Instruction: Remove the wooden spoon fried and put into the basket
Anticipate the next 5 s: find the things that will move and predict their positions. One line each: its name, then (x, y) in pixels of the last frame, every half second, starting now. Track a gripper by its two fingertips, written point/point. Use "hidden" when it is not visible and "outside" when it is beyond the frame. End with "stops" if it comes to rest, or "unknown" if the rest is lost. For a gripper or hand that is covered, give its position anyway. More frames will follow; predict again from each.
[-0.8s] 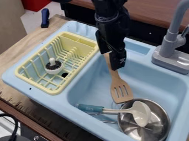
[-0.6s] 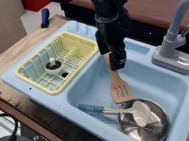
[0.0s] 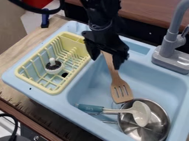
wooden slotted spatula: (117, 80) (117, 81) (117, 84) (117, 87) (117, 89) (113, 82) (105, 72) (92, 61) (70, 56) (57, 53) (65, 65)
white ladle with teal handle: (121, 111) (121, 111) (121, 109) (122, 107) (122, 106) (121, 107) (122, 108) stops
black robot gripper: (94, 60)/(117, 69) (92, 66)/(118, 67) (95, 68)/(119, 69) (98, 71)/(120, 70) (101, 73)/(115, 72) (100, 63)/(112, 62) (93, 53)/(105, 52) (79, 44)/(91, 42) (68, 38)/(80, 39) (61, 35)/(71, 38) (65, 43)/(76, 46)

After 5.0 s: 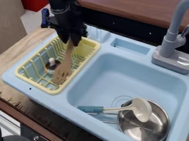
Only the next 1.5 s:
black robot gripper: (65, 43)/(76, 46) (62, 43)/(80, 48) (65, 43)/(88, 46) (78, 48)/(102, 50)

